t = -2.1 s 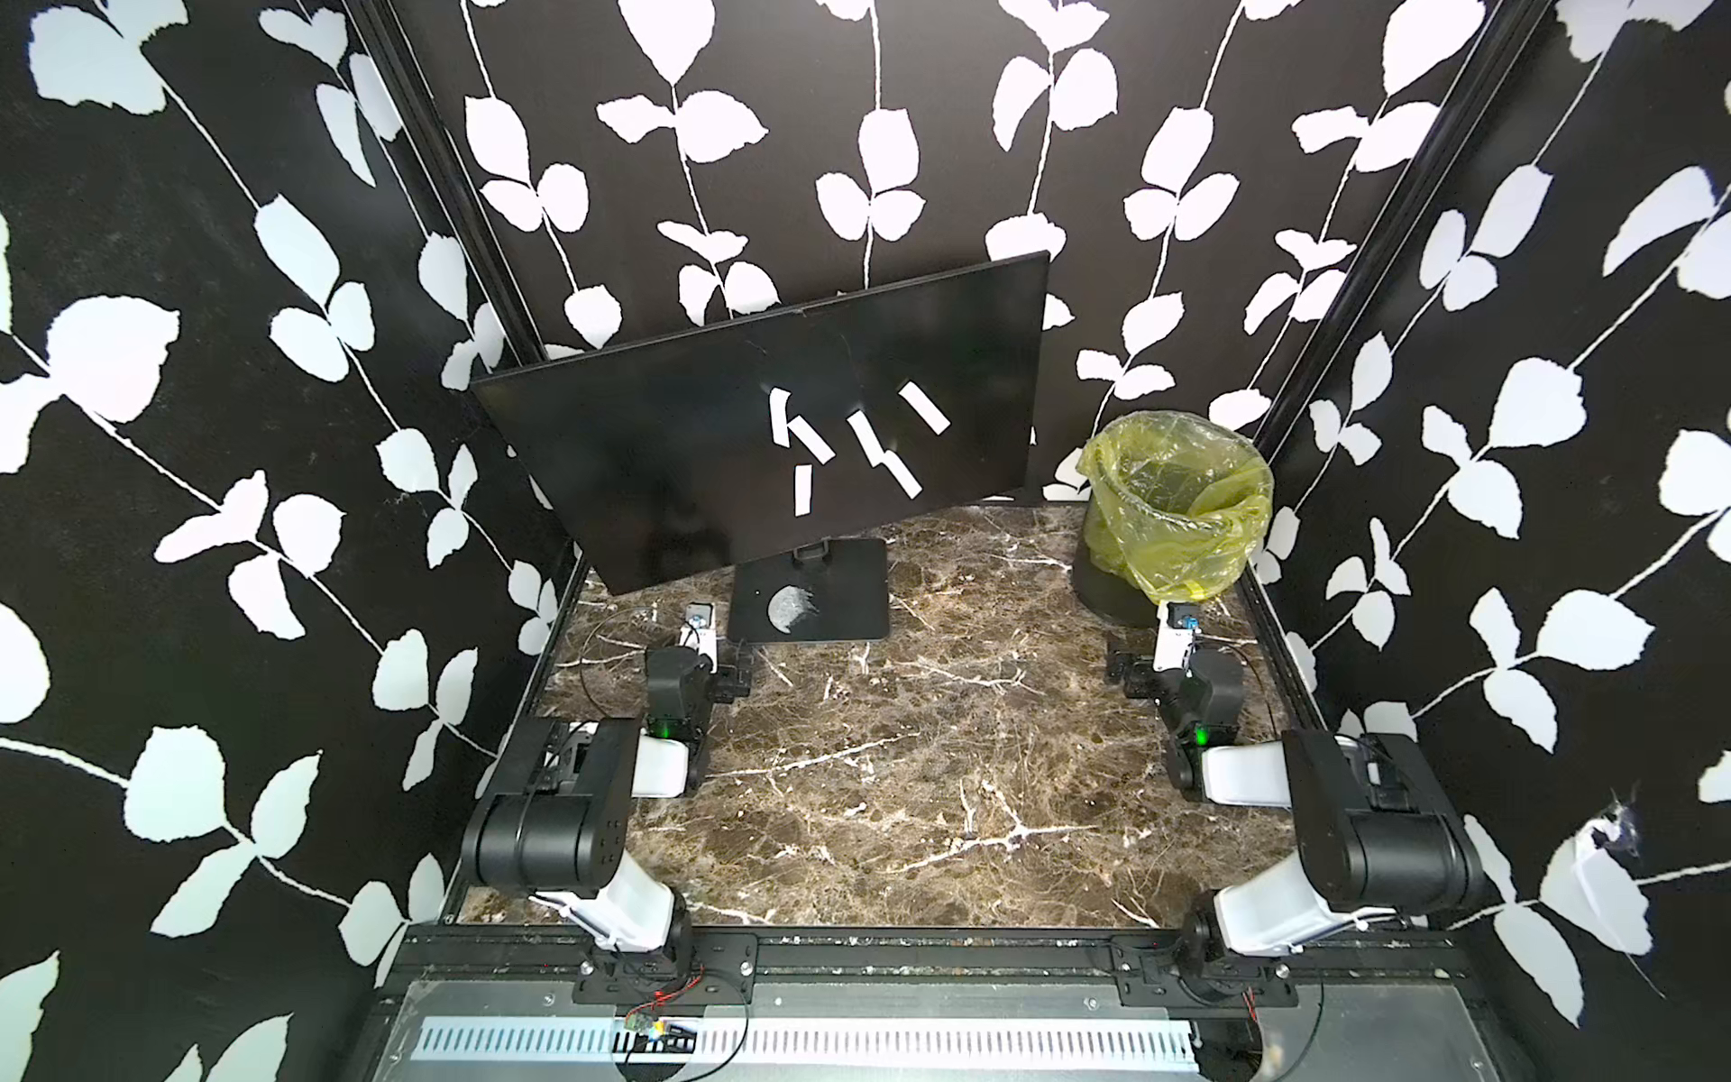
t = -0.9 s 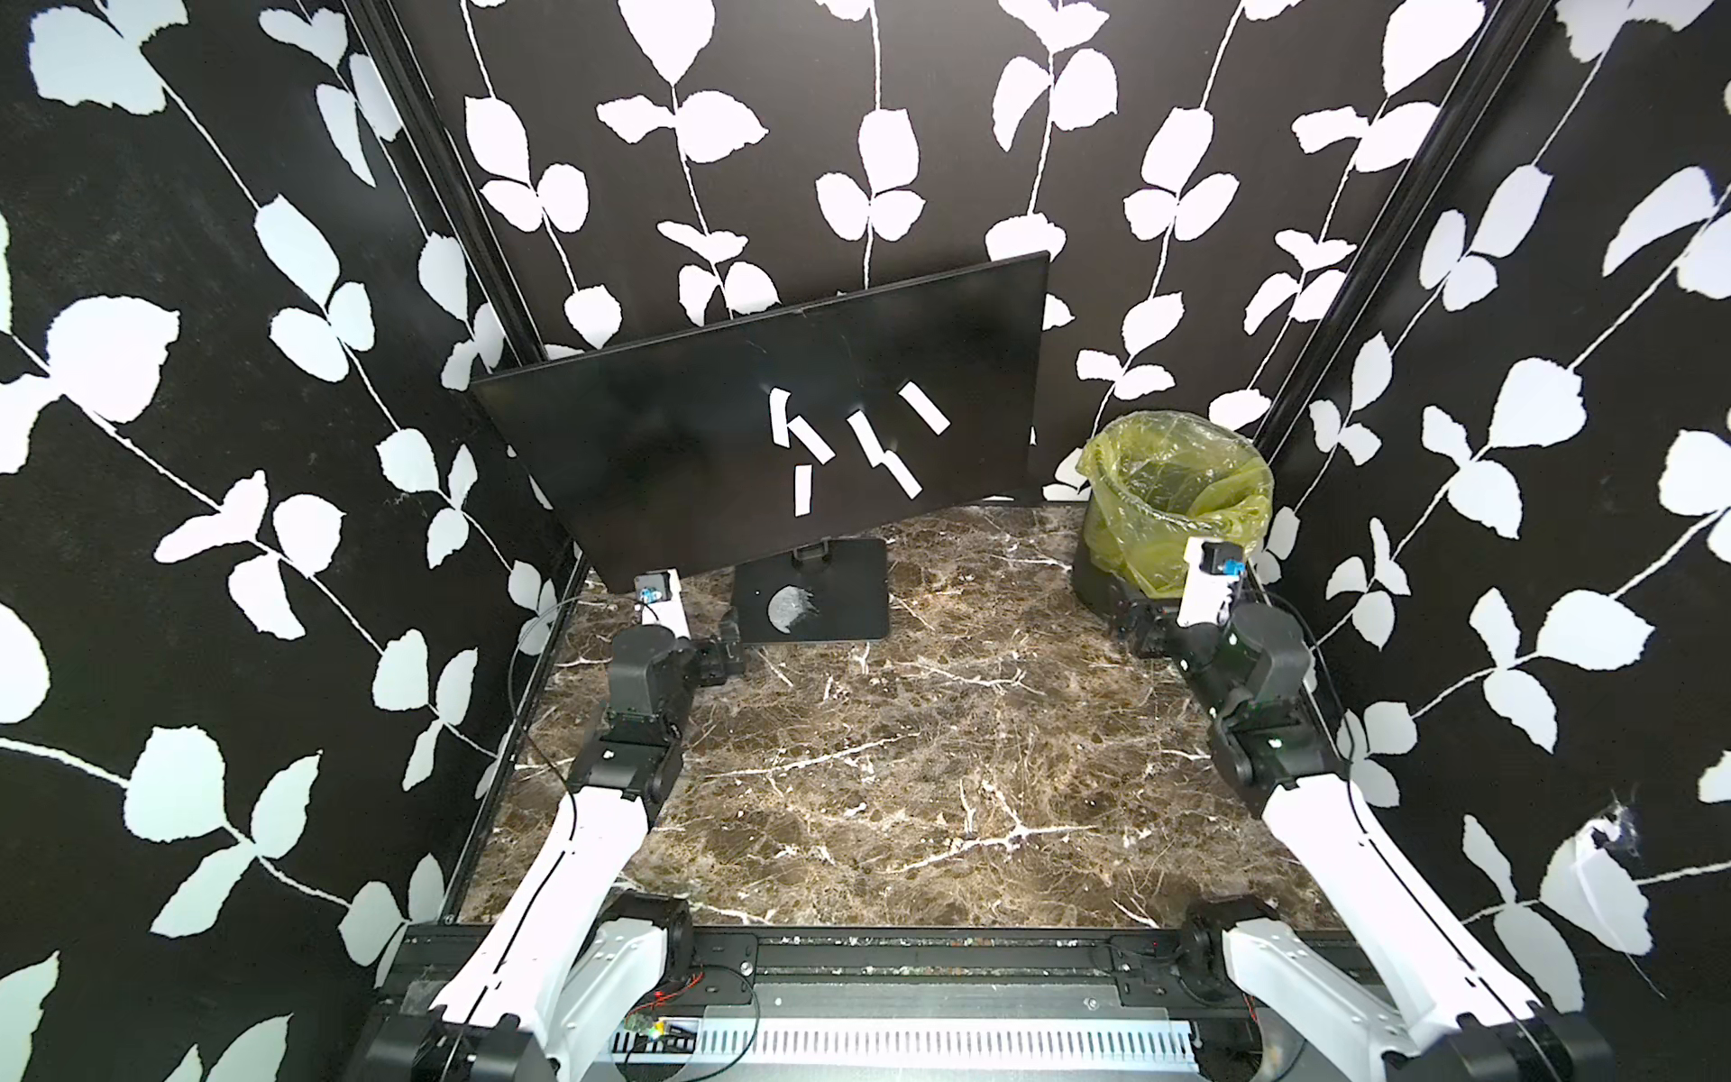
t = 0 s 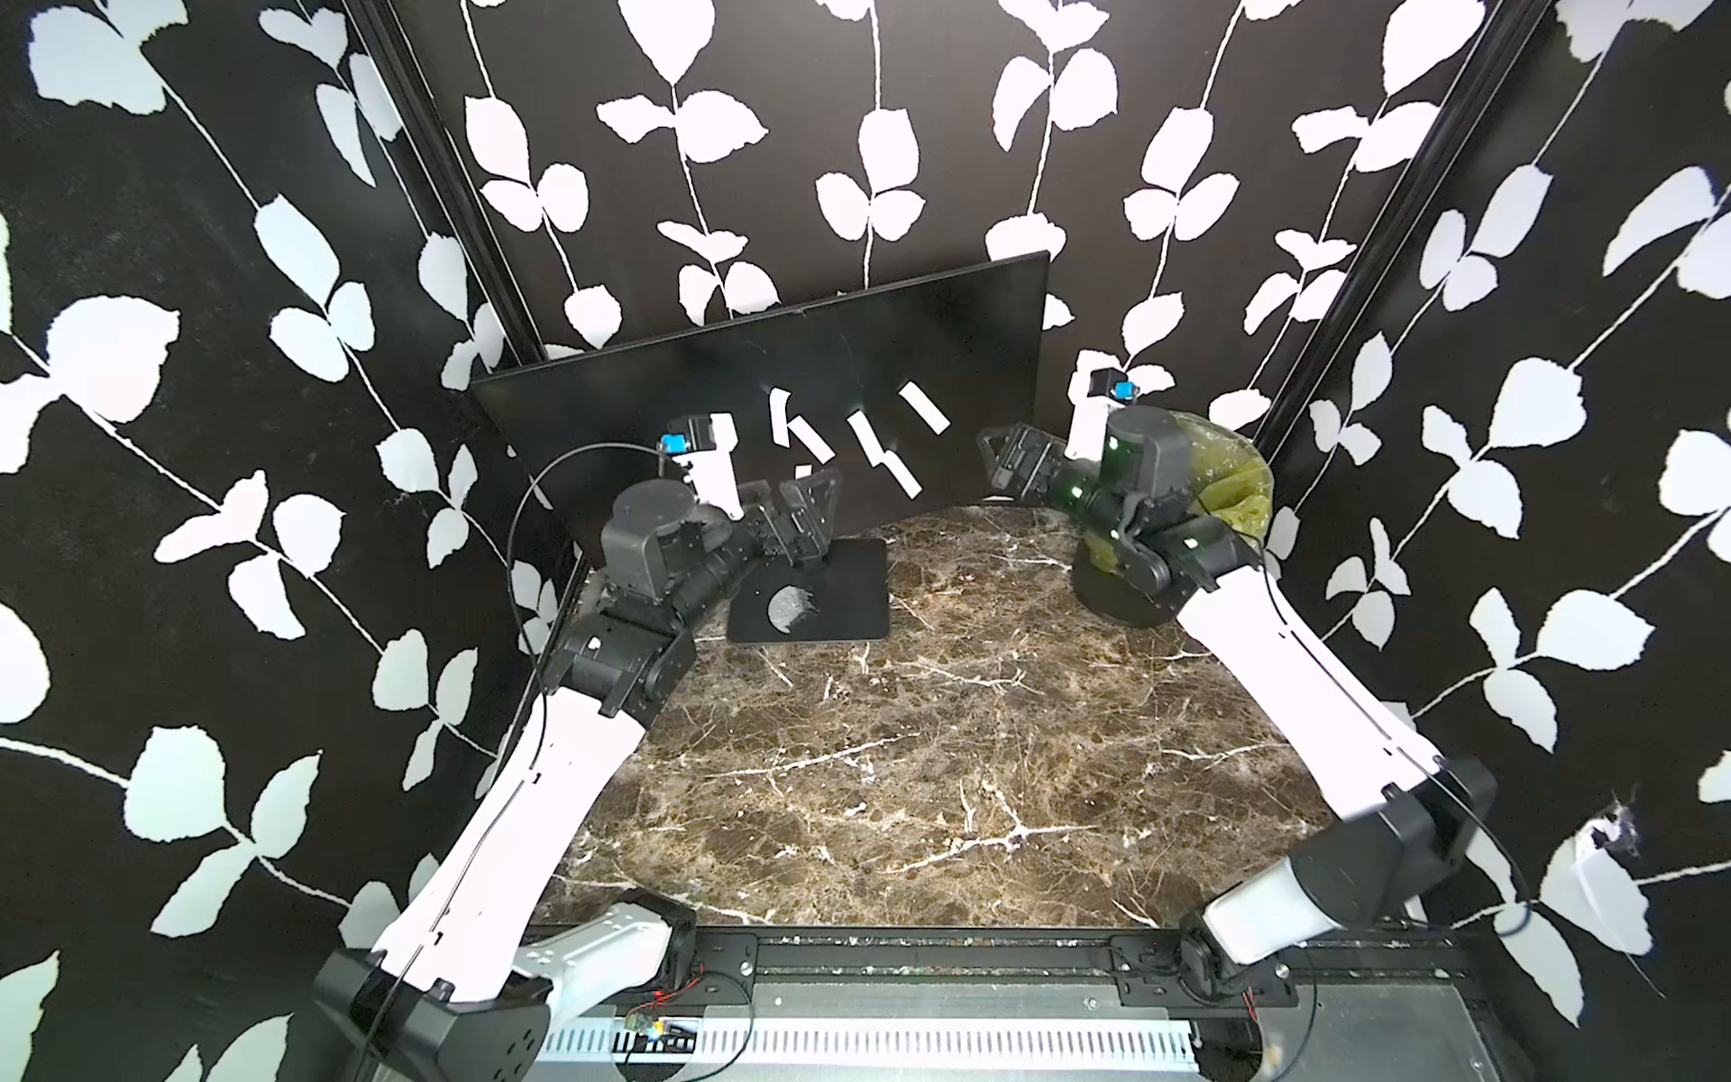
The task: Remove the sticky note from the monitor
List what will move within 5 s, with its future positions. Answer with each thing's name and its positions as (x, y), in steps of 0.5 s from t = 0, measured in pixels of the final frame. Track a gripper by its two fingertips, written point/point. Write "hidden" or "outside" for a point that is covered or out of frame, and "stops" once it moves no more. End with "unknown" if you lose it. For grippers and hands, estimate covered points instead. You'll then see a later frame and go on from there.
pale sticky note 1: (922, 406) (922, 406) (922, 406) (922, 406) (924, 406) (949, 404) (1108, 425) hidden hidden hidden hidden
left gripper: (795, 481)/(836, 473) (836, 465)/(879, 463) (838, 465)/(882, 460) (838, 465)/(882, 460) (841, 465)/(882, 462) (852, 470)/(890, 467) (889, 481)/(925, 481) (889, 486)/(925, 485) (879, 487)/(915, 486) (868, 489)/(905, 487) (836, 502)/(874, 497)
right gripper: (979, 436)/(995, 465) (928, 422)/(949, 422) (914, 406)/(939, 406) (910, 410)/(936, 406) (922, 413)/(934, 410) (947, 414)/(955, 409) (1106, 436)/(1114, 428) (1112, 442)/(1122, 436) (1071, 444)/(1084, 439) (1030, 446)/(1046, 443) (937, 474)/(954, 471)

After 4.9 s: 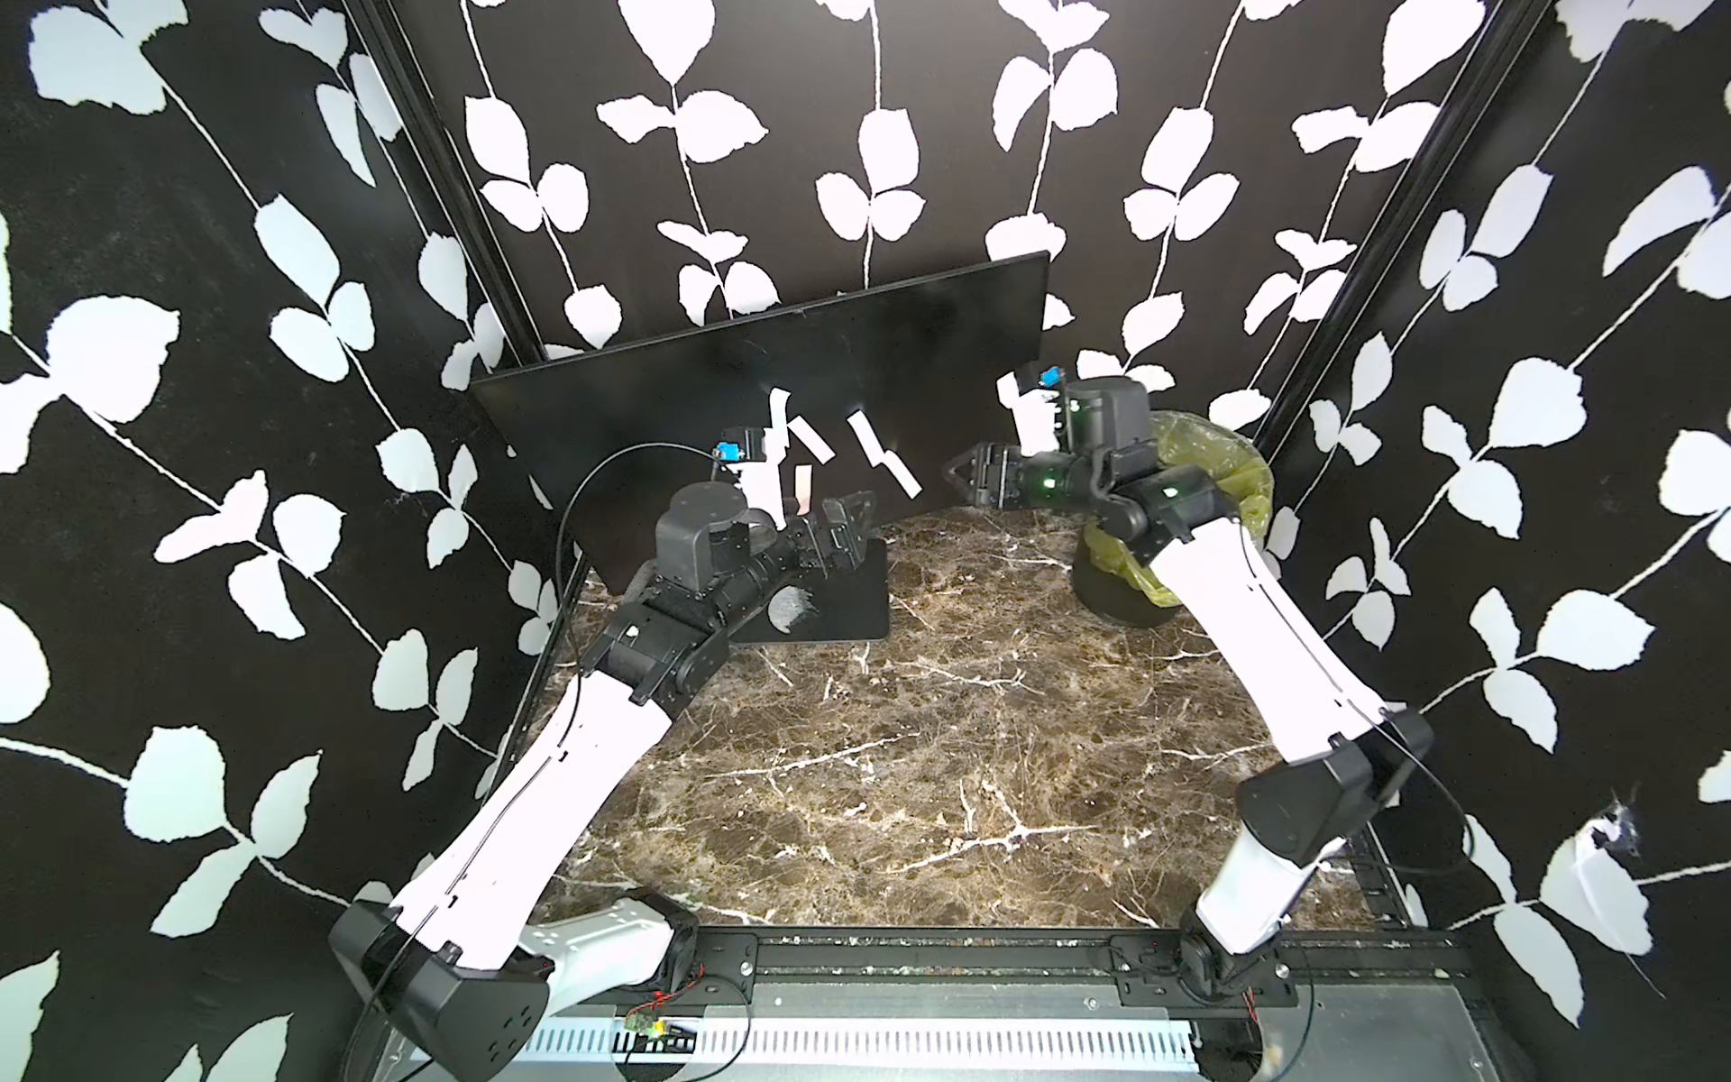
pale sticky note 2: (901, 473) (901, 473) (901, 473) (901, 473) (905, 471) (1012, 449) (1112, 452) hidden hidden hidden hidden
left gripper: (836, 500)/(874, 495) (838, 509)/(876, 503) (841, 511)/(879, 506) (841, 514)/(879, 509) (846, 514)/(883, 511) (868, 505)/(906, 503) (903, 496)/(941, 498) (906, 494)/(944, 496) (906, 497)/(944, 499) (872, 504)/(910, 504) (841, 536)/(882, 538)
right gripper: (944, 471)/(960, 468) (909, 490)/(928, 484) (901, 490)/(922, 481) (909, 487)/(917, 479) (913, 482)/(919, 477) (1014, 466)/(1021, 461) (1134, 471)/(1142, 469) (1163, 473)/(1173, 477) (1144, 466)/(1158, 472) (1019, 456)/(1036, 461) (890, 446)/(909, 444)

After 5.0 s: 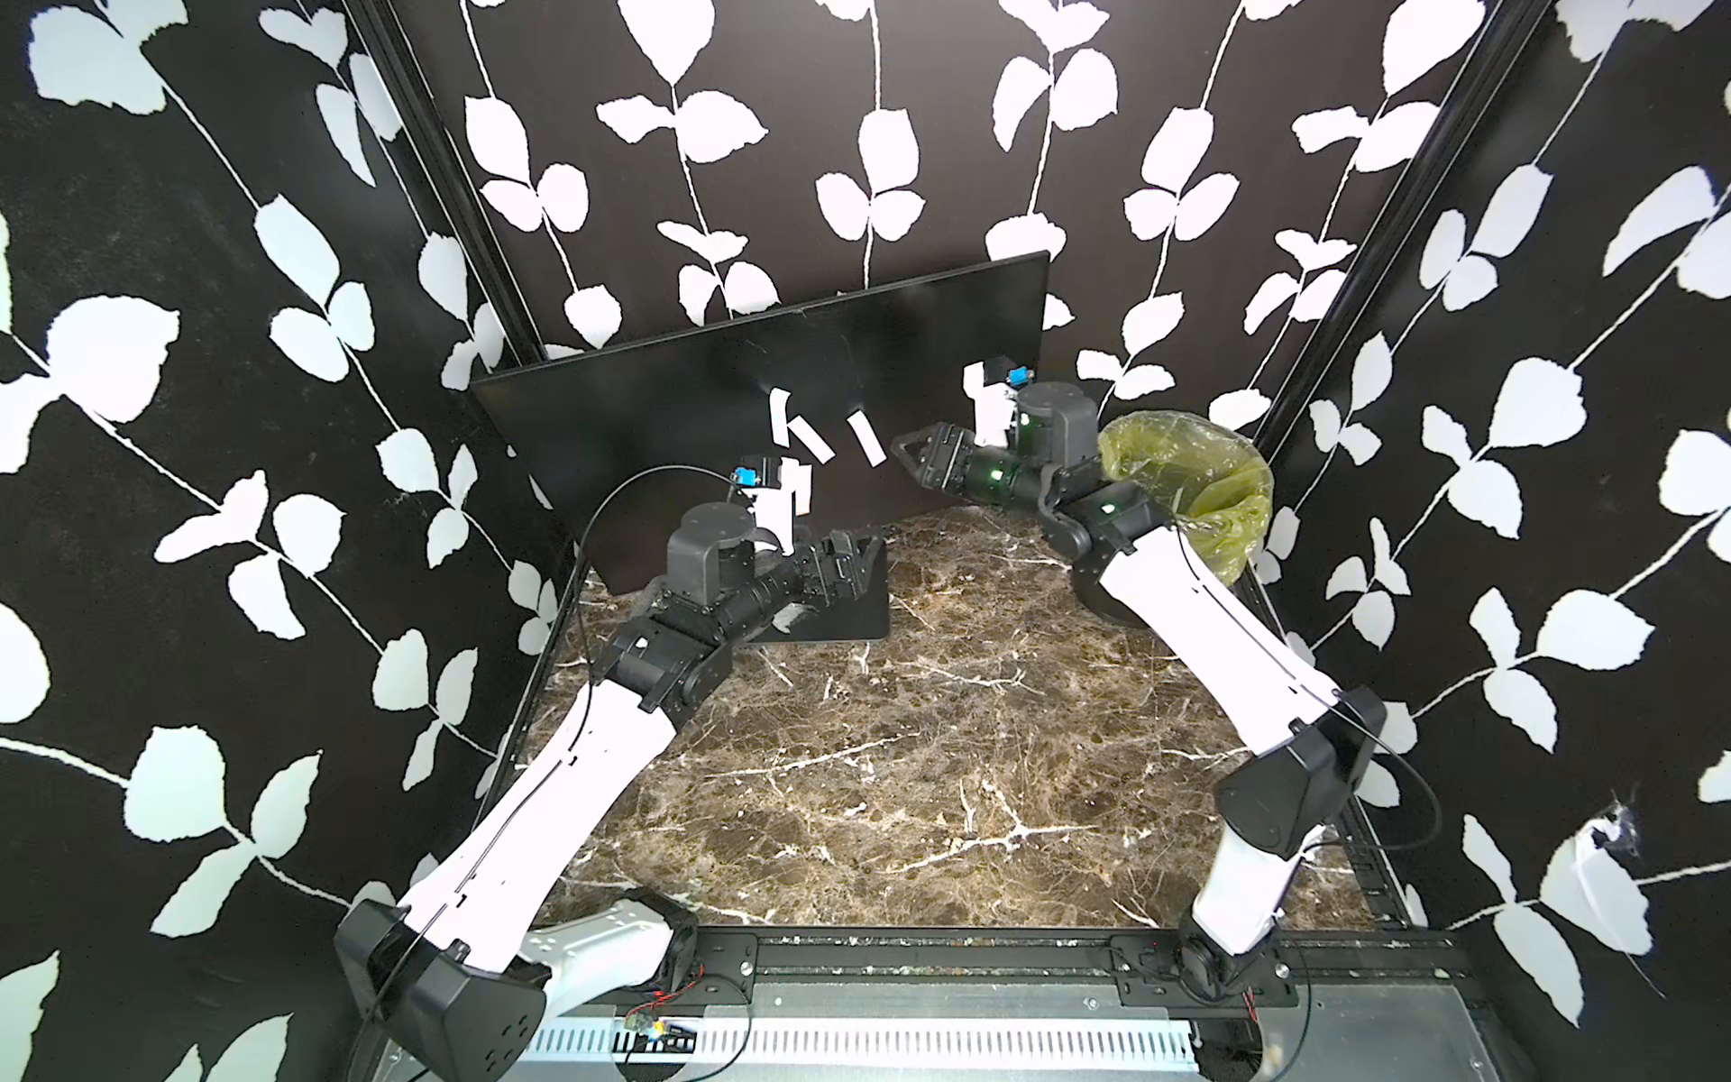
pale sticky note 3: (865, 436) (865, 436) (865, 436) (874, 436) (883, 436) (1032, 426) (1145, 435) hidden hidden hidden hidden
right gripper: (890, 446)/(909, 444) (857, 454)/(879, 446) (855, 438)/(876, 430) (866, 442)/(881, 435) (877, 446)/(886, 440) (1023, 443)/(1031, 436) (1138, 449)/(1144, 444) (1158, 463)/(1171, 468) (1136, 476)/(1158, 490) (1141, 494)/(1160, 505) (1139, 490)/(1157, 501)

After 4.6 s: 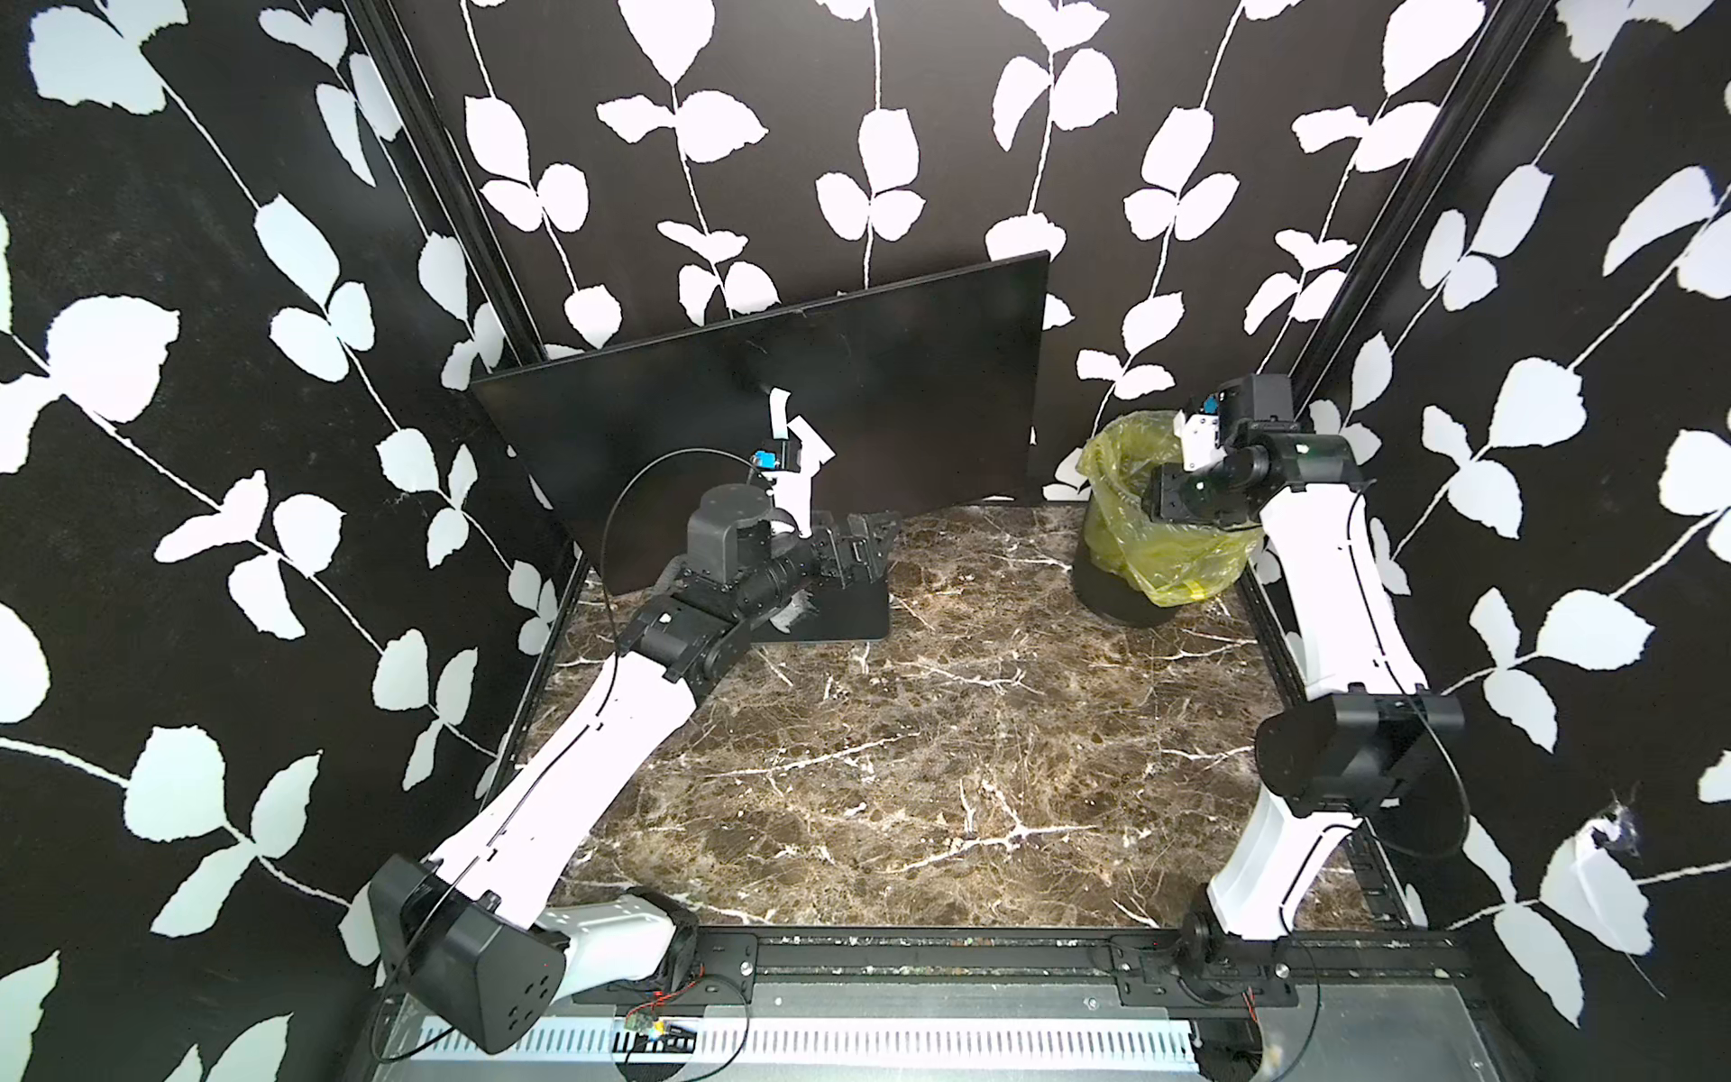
left gripper: (857, 517)/(898, 517) (861, 514)/(901, 514) (865, 511)/(903, 511) (868, 509)/(906, 509) (834, 527)/(874, 530) (814, 550)/(855, 550) (812, 553)/(855, 553) (814, 557)/(857, 557) stops
right gripper: (1141, 498)/(1160, 509) (1138, 488)/(1156, 499) (1134, 478)/(1151, 489) (1131, 468)/(1147, 479) (962, 472)/(979, 476) (864, 470)/(883, 473) (833, 476)/(855, 471) (819, 463)/(841, 457) (815, 458)/(836, 451) stops

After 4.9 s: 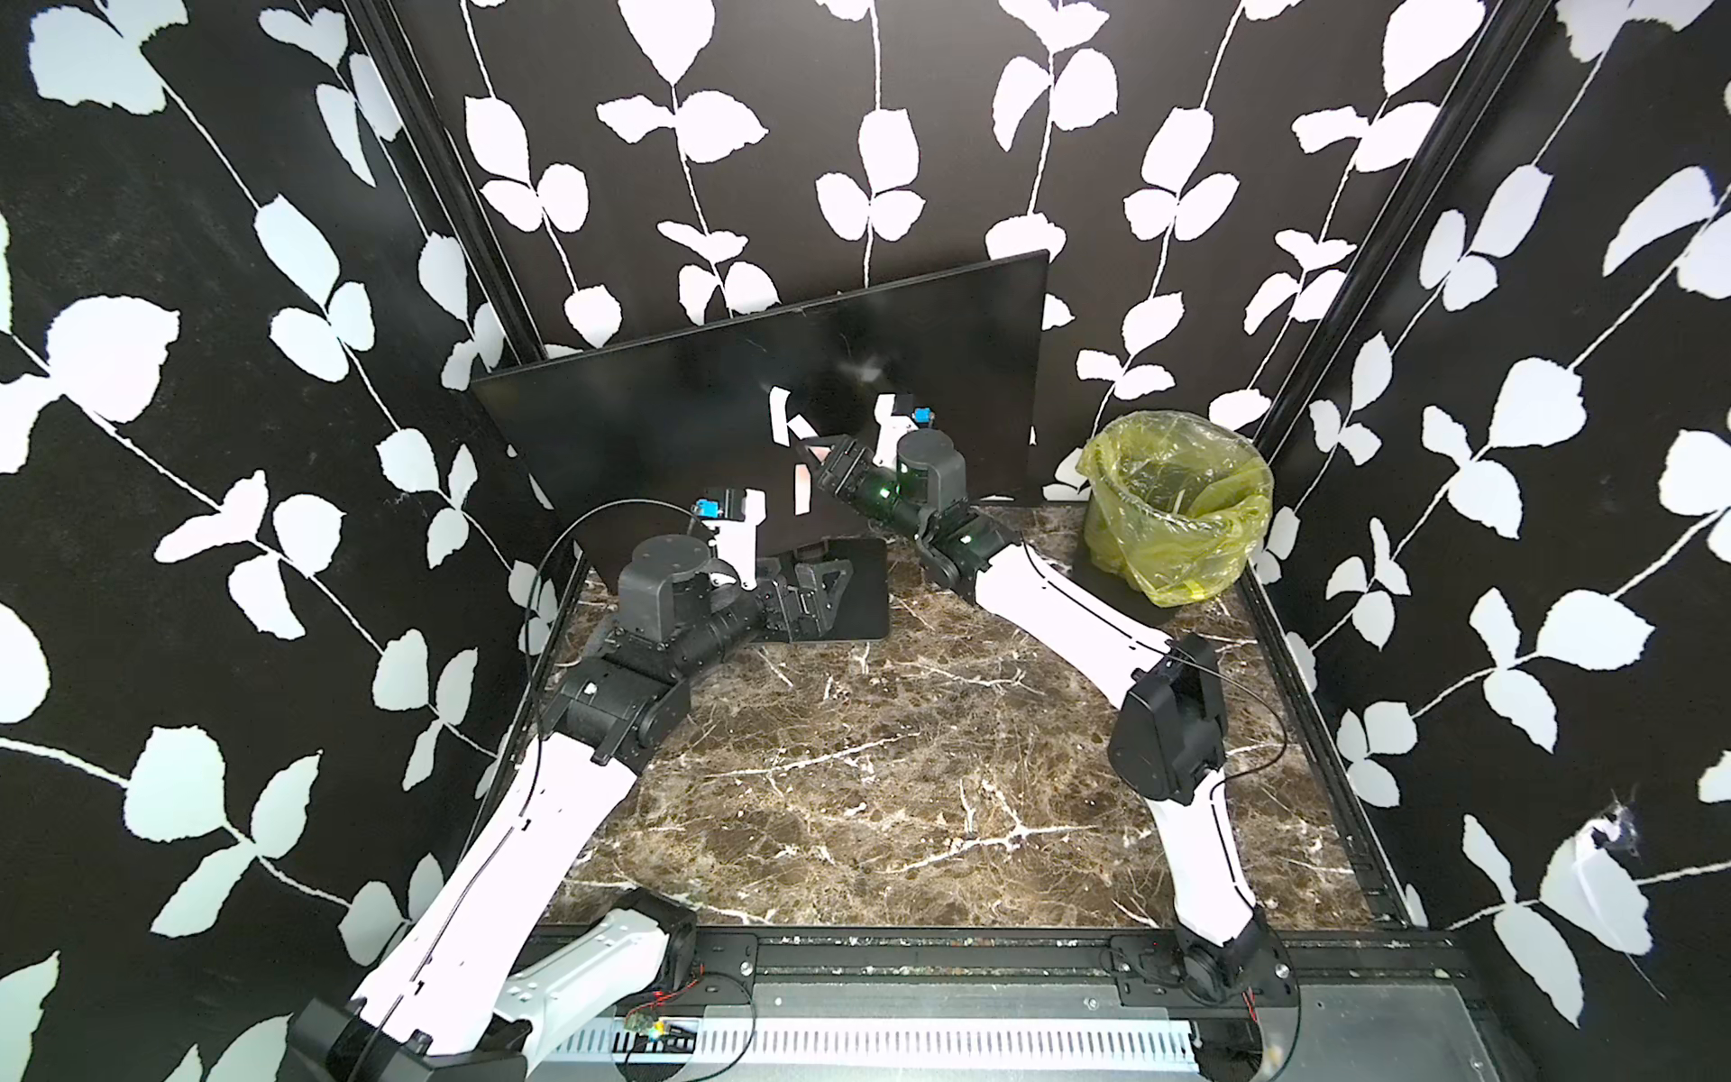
pale pink sticky note: (809, 438) (810, 437) (811, 436) (811, 436) (825, 430) (936, 444) (1096, 462) (1187, 478) (1180, 497) (1182, 503) hidden
left gripper: (806, 565)/(849, 565) (806, 565)/(849, 565) (806, 565)/(849, 565) (806, 565)/(849, 565) (806, 565)/(849, 565) (814, 552)/(857, 552) (817, 535)/(861, 533) (820, 525)/(863, 522) (824, 526)/(868, 524) stops
right gripper: (806, 449)/(828, 441) (810, 448)/(827, 441) (813, 447)/(826, 441) (817, 446)/(825, 441) (833, 446)/(841, 441) (941, 460)/(949, 454) (1098, 477)/(1105, 473) (1188, 484)/(1193, 483) (1180, 485)/(1191, 491) (1164, 490)/(1182, 502) (1139, 498)/(1158, 512)

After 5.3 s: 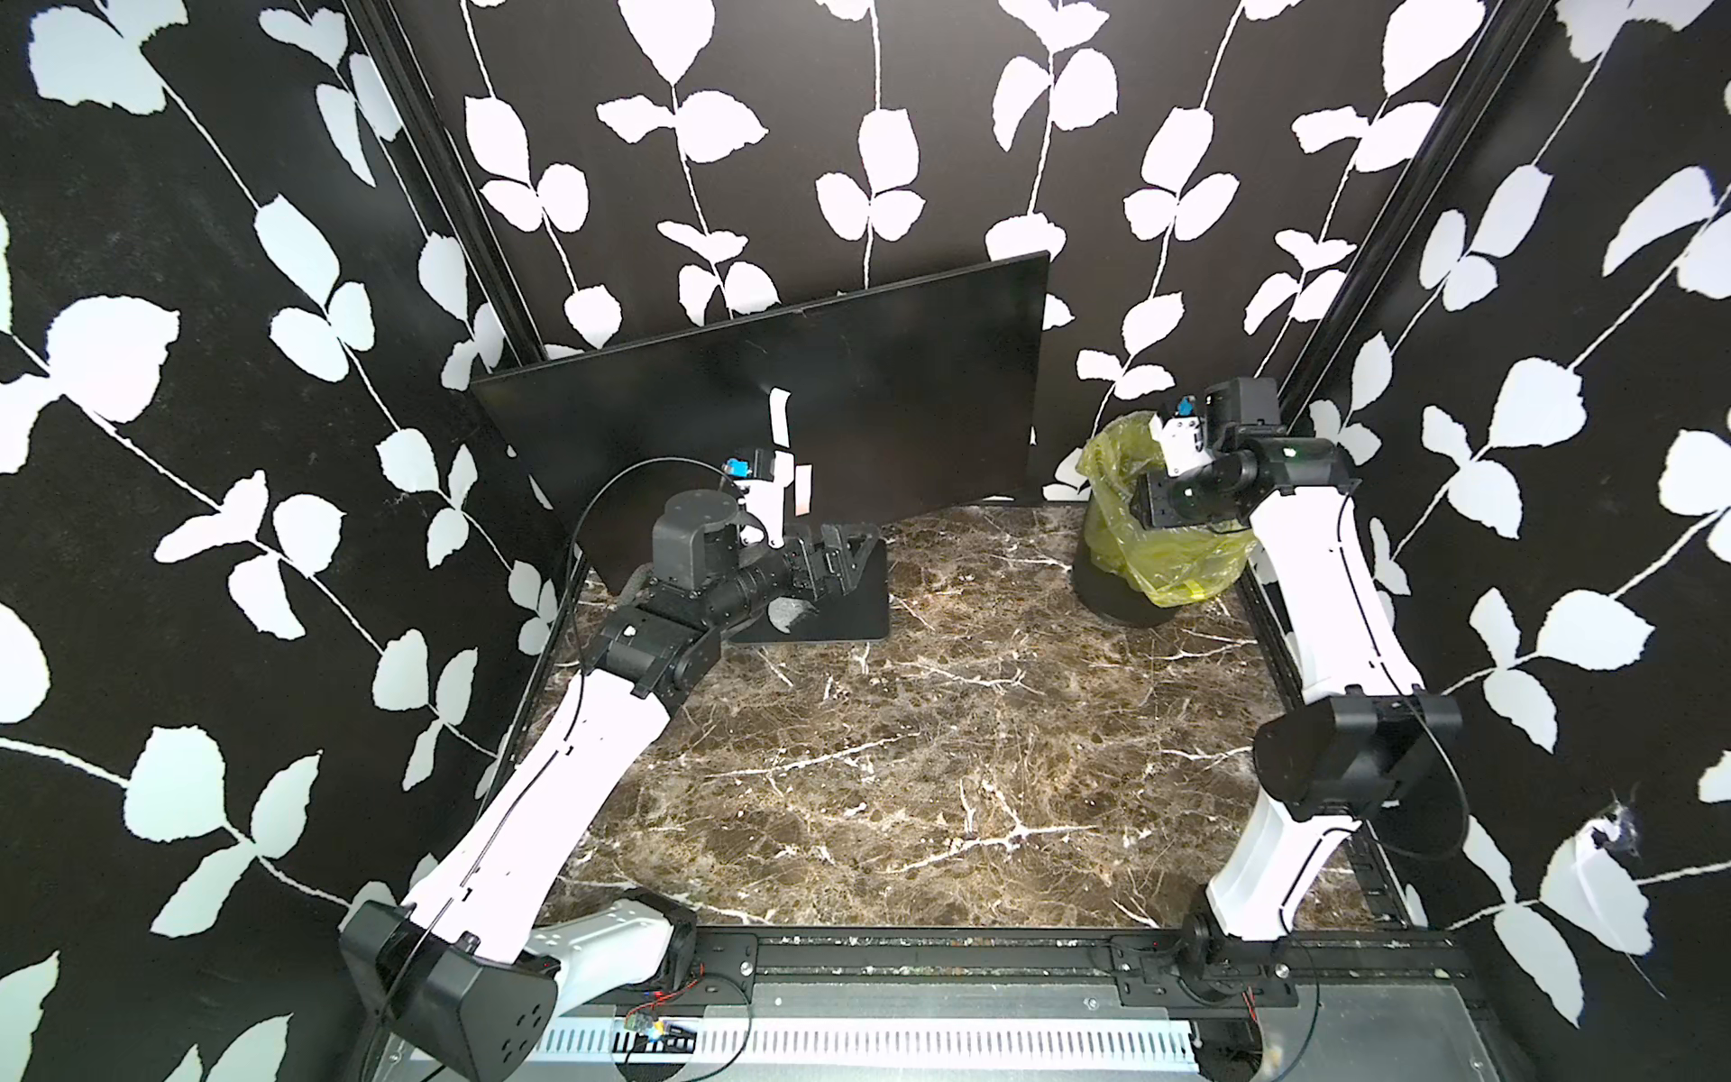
left gripper: (833, 527)/(876, 533) (836, 527)/(879, 533) (819, 533)/(863, 536) (809, 546)/(852, 549) (795, 557)/(841, 555) stops
right gripper: (1131, 503)/(1150, 517) (1136, 495)/(1155, 509) (1009, 446)/(1025, 454) (906, 452)/(922, 454) (814, 484)/(833, 479) (774, 430)/(795, 425) (765, 419)/(790, 419) (763, 425)/(790, 425) (771, 419)/(782, 417) stops

